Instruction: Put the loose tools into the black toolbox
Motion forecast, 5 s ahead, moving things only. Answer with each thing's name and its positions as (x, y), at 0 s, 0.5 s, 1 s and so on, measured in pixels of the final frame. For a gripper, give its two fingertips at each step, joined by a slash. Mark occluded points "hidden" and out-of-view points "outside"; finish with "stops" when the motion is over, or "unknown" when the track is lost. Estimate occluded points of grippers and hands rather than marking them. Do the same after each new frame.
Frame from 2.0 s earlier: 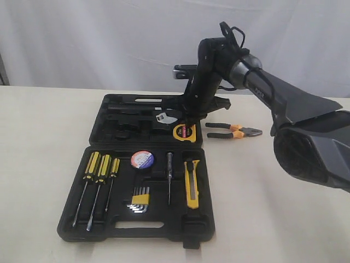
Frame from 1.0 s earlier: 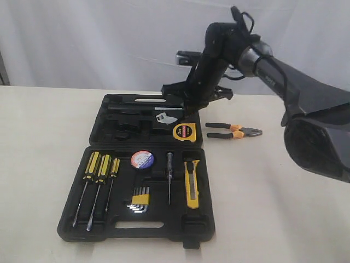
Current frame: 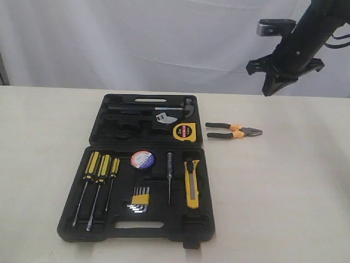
robot's right gripper: (335, 54)/(335, 54) (329, 65)/(329, 65) (327, 62)/(328, 62) (328, 56)/(328, 56) (328, 65)/(328, 65) (323, 78)/(323, 73) (313, 95)/(314, 74) (305, 104)/(306, 84) (303, 103)/(304, 84) (302, 103)/(304, 88) (303, 104)/(304, 92)

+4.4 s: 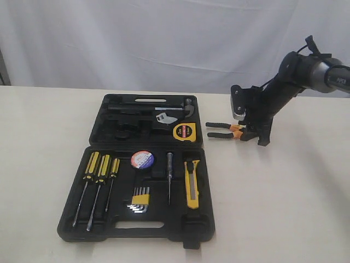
robot's right gripper: (302, 103)/(303, 88) (303, 103)/(304, 90) (300, 102)/(300, 89) (302, 102)/(305, 84) (302, 106)/(304, 89) (305, 106)/(306, 96) (308, 100)/(309, 87) (305, 101)/(305, 87) (304, 100)/(305, 86) stops

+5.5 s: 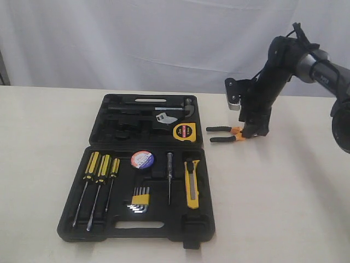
orange and black pliers: (234, 134) (234, 135) (235, 122) (197, 113) (132, 108) (119, 113) (130, 129) (129, 134) (129, 138) (132, 141) (136, 143)
black toolbox: (140, 170) (140, 170) (140, 170) (140, 170) (140, 170) (140, 170) (140, 170) (139, 175) (139, 180) (140, 183) (141, 184)
robot's right gripper: (304, 99)/(304, 84) (301, 107)/(300, 91) (301, 105)/(301, 91) (294, 64)/(298, 48) (214, 64)/(218, 46) (193, 71)/(202, 56) (199, 80)/(210, 66) (199, 87)/(209, 73) (195, 92)/(204, 78) (198, 95)/(204, 80) (198, 94)/(206, 75)

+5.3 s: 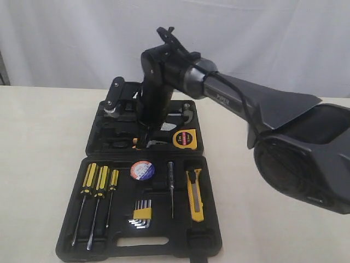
robot's right gripper: (202, 84)/(205, 78) (240, 72)/(240, 72) (257, 46)/(257, 46) (240, 36)/(240, 36) (218, 27)/(218, 27) (209, 21)/(209, 21) (186, 42)/(186, 42) (166, 146)/(166, 146) (173, 168)/(174, 167) (162, 182)/(178, 154) (170, 182)/(184, 154)

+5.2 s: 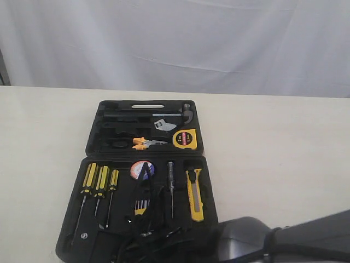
black toolbox: (141, 184) (141, 184) (141, 184) (142, 182) (153, 164) (165, 147) (165, 160) (162, 182) (162, 187) stops
robot's right gripper: (174, 180)/(188, 153) (176, 181)/(189, 155) (183, 170)/(189, 157) (177, 169)/(182, 157) (172, 150)/(177, 139) (223, 49)/(227, 43) (234, 75)/(239, 71) (240, 101)/(246, 95) (237, 96)/(254, 82) (234, 62)/(256, 48) (242, 60)/(242, 60)

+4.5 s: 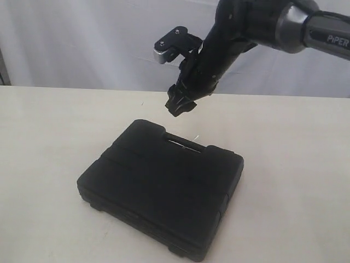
robot's right gripper: (234, 62)/(256, 48) (242, 60)/(242, 60) (264, 67)/(264, 67) (254, 126)/(254, 126) (287, 79)/(287, 79) outside outside outside outside outside outside

